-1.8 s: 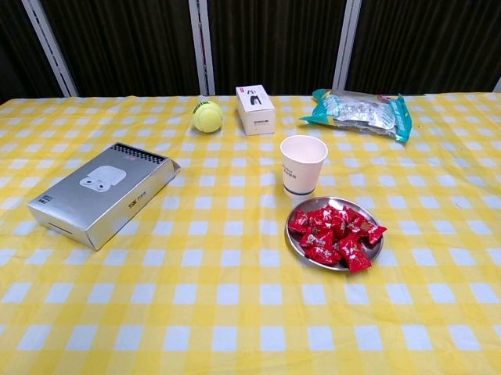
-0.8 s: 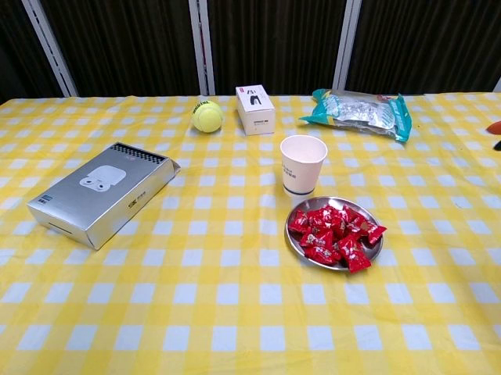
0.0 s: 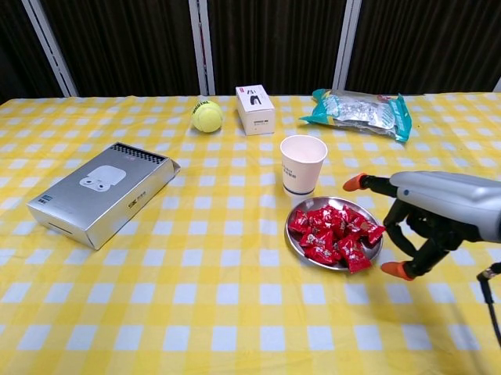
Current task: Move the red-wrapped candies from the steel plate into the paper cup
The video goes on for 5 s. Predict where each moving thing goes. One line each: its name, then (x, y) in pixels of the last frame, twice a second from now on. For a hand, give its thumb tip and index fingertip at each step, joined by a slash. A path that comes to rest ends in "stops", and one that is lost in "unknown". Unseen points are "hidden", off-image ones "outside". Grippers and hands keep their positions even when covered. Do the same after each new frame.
red-wrapped candy: (354, 254) (351, 253) (348, 246) (340, 238) (333, 229) (329, 214) (327, 176) (316, 144) (306, 142) (304, 150) hidden
red-wrapped candy: (333, 218) (333, 218) (335, 219) (332, 221) (330, 216) (331, 200) (333, 158) (321, 125) (309, 122) (310, 134) (312, 135)
red-wrapped candy: (315, 238) (315, 238) (315, 238) (303, 237) (292, 243) (287, 253) stops
red-wrapped candy: (317, 220) (317, 220) (317, 220) (312, 221) (307, 217) (307, 211) (312, 210) stops
red-wrapped candy: (326, 237) (326, 237) (325, 237) (320, 237) (311, 232) (304, 227) (305, 236) stops
red-wrapped candy: (339, 229) (339, 229) (338, 229) (330, 232) (319, 228) (312, 223) (313, 237) stops
red-wrapped candy: (356, 231) (356, 231) (358, 233) (362, 237) stops
five-fingered robot hand: (381, 267)/(343, 187) (351, 263)/(322, 192) (341, 259)/(319, 205) (335, 252)/(325, 217) (325, 238)/(324, 214) (318, 215)/(321, 198) (319, 173)/(325, 158) (308, 141)/(315, 125) (298, 138)/(304, 123) (297, 145)/(299, 133) (296, 142)/(291, 126)

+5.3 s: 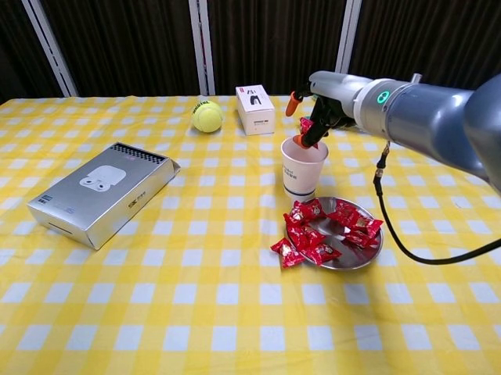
red-wrapped candy: (309, 131) (311, 159) hidden hidden hidden hidden hidden hidden hidden hidden hidden
red-wrapped candy: (287, 253) (287, 253) (287, 253) (287, 253) (287, 253) (287, 253) (287, 253) (287, 253) (286, 251) (285, 249) (282, 201)
five-fingered robot hand: (293, 138)/(287, 116) (293, 153)/(286, 97) (305, 160)/(292, 98) (352, 212)/(320, 142) (376, 272)/(339, 211) (327, 297)/(296, 244) (300, 282)/(270, 236) (291, 267)/(266, 232) (291, 261)/(274, 238) (292, 253)/(280, 243) (290, 202)/(279, 196)

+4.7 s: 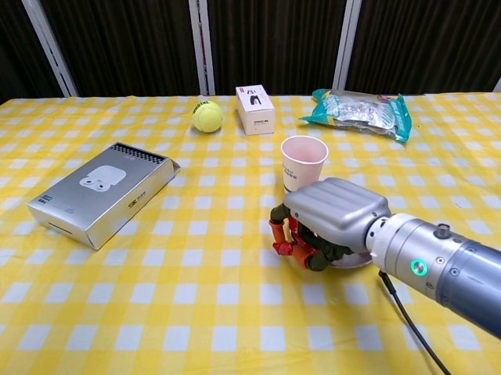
red-wrapped candy: (284, 248) (281, 170) (298, 130) (294, 159) stops
red-wrapped candy: hidden (325, 252) (325, 252) (325, 252) (325, 252) (325, 252) (325, 252) (323, 252) (319, 251) (318, 250) (314, 247)
red-wrapped candy: hidden (315, 209) (315, 209) (315, 209) (315, 209) (315, 209) (316, 209) (317, 209) (319, 210) (323, 211) (327, 217)
five-fingered robot hand: (292, 248)/(281, 244) (288, 170)/(277, 165) (304, 130)/(295, 127) (311, 144)/(296, 120) (332, 192)/(302, 147) (347, 236)/(308, 180) (346, 261)/(310, 207) (334, 260)/(303, 206) (328, 253)/(299, 196) (331, 253)/(305, 205) (331, 251)/(316, 220)

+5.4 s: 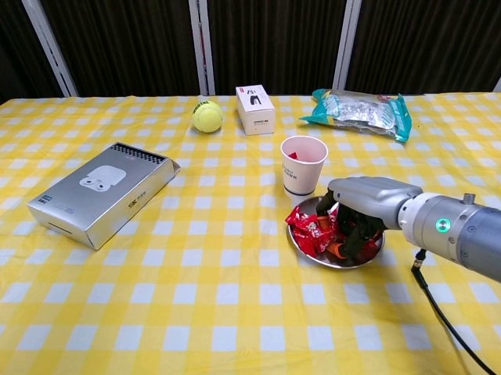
red-wrapped candy: (332, 224) (331, 213) (330, 155) (323, 128) (326, 134) (323, 138) (319, 136) (314, 137) (310, 145) (308, 156) (308, 156)
red-wrapped candy: (316, 231) (312, 212) (310, 154) (306, 127) (310, 133) (305, 154) (304, 159) stops
five-fingered robot hand: (328, 247)/(326, 230) (325, 227)/(322, 209) (323, 170)/(322, 152) (316, 141)/(315, 126) (320, 146)/(319, 133) (322, 148)/(311, 137) (320, 147)/(303, 129) (318, 145)/(299, 116) (317, 141)/(298, 102) (318, 145)/(297, 99) (336, 192)/(306, 145)

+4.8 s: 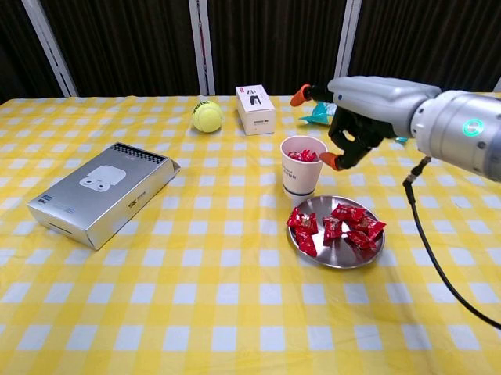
red-wrapped candy: (333, 228) (333, 228) (333, 228) (333, 228) (333, 227) (334, 247) stops
red-wrapped candy: (348, 213) (348, 213) (348, 213) (348, 213) (349, 214) (357, 227) (356, 225) (344, 210) (321, 155) (301, 133) (297, 149)
red-wrapped candy: (361, 240) (361, 240) (361, 240) (360, 240) (359, 237) (364, 239) (369, 243) stops
five-fingered robot hand: (320, 156)/(292, 105) (361, 245)/(327, 205) (362, 239)/(335, 199) (365, 249)/(337, 196) (362, 251)/(341, 207) (360, 251)/(348, 229) (349, 238)/(347, 231) (337, 222)/(337, 218) (312, 167)/(314, 163) (294, 144)/(295, 140) (300, 147)/(290, 130)

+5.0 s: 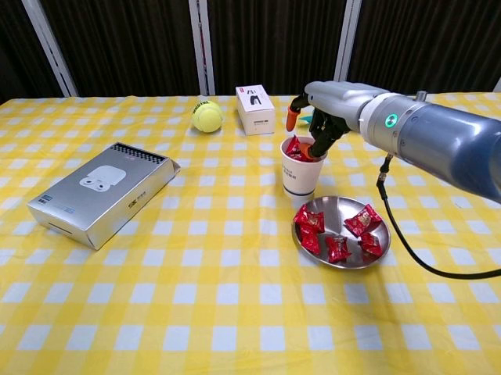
red-wrapped candy: (309, 219) (309, 219) (309, 219) (309, 219) (310, 219) (317, 219) stops
red-wrapped candy: (362, 220) (362, 220) (362, 220) (362, 220) (370, 218) (374, 227) (377, 232) stops
red-wrapped candy: (370, 244) (370, 244) (370, 244) (370, 244) (366, 237) (360, 237) (345, 203) (323, 135) (310, 136) (314, 143) (312, 150)
five-fingered robot hand: (300, 147)/(290, 130) (308, 141)/(294, 122) (355, 219)/(335, 190) (365, 250)/(348, 221) (372, 251)/(362, 229) (366, 248)/(359, 231) (347, 213)/(343, 195) (323, 144)/(322, 127) (309, 141)/(308, 126) (318, 142)/(308, 126) (349, 164)/(333, 145)

